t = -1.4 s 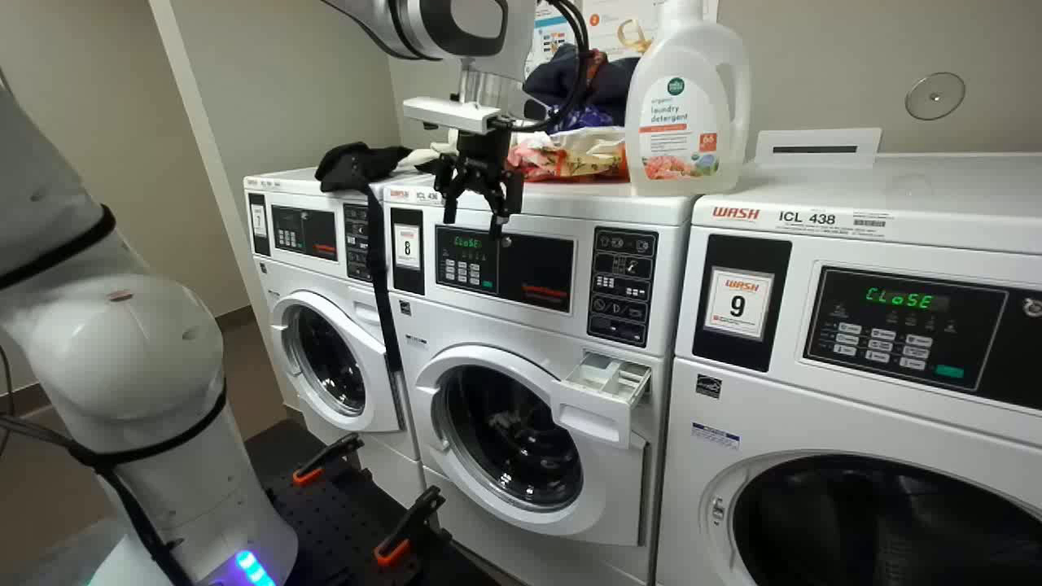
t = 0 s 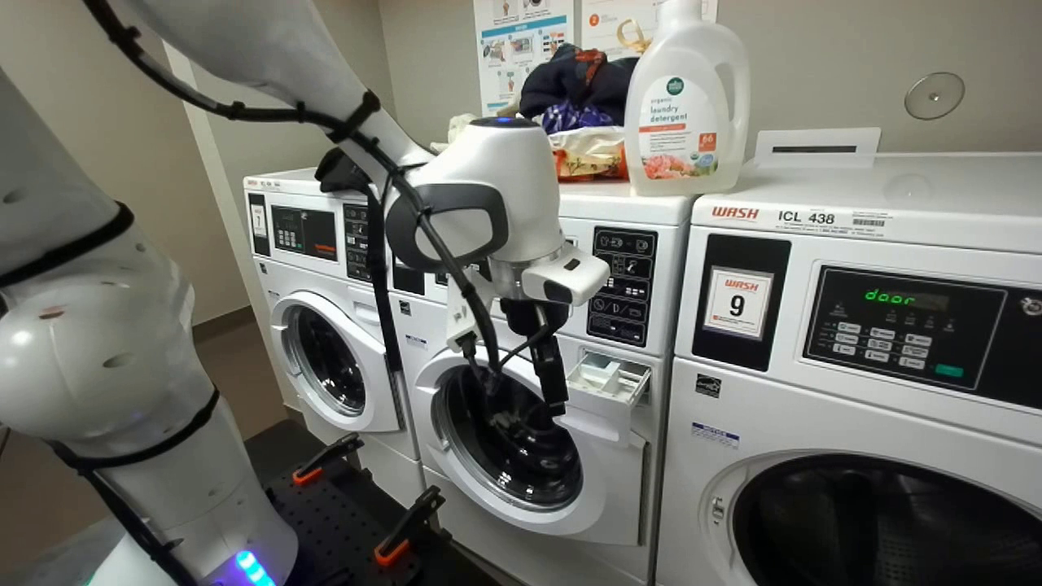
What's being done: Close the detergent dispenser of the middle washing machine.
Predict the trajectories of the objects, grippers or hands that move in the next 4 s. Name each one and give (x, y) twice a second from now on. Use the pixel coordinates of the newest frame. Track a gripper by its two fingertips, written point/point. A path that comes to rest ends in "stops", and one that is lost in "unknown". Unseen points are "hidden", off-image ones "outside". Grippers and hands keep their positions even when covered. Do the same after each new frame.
white detergent dispenser drawer: (601, 397) (604, 394) (606, 392) (609, 389) (613, 385) stops
robot gripper: (549, 394)/(557, 413) (556, 405)/(566, 422) (564, 416)/(576, 430) (572, 426)/(585, 437) (576, 416)/(589, 426) (580, 407)/(593, 414) (578, 385)/(590, 392) (564, 319)/(574, 329) (536, 243)/(544, 254)

